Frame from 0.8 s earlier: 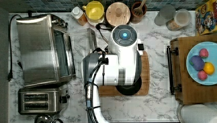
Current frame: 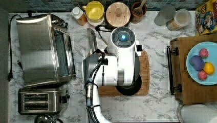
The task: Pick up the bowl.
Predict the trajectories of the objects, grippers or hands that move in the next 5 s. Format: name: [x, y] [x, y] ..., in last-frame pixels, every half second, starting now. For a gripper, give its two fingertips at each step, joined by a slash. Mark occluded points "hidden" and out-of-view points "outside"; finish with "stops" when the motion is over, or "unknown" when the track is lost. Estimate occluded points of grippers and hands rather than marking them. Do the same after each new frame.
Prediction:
gripper: [121, 61]/[119, 59] [129, 70]/[126, 69] [144, 78]/[140, 74] [148, 88]/[141, 82] [149, 88]/[142, 82] [153, 91]/[145, 85] [153, 93]/[146, 88] [149, 91]/[142, 87] [149, 90]/[143, 87] [146, 89]/[144, 87] [146, 88]/[143, 87]

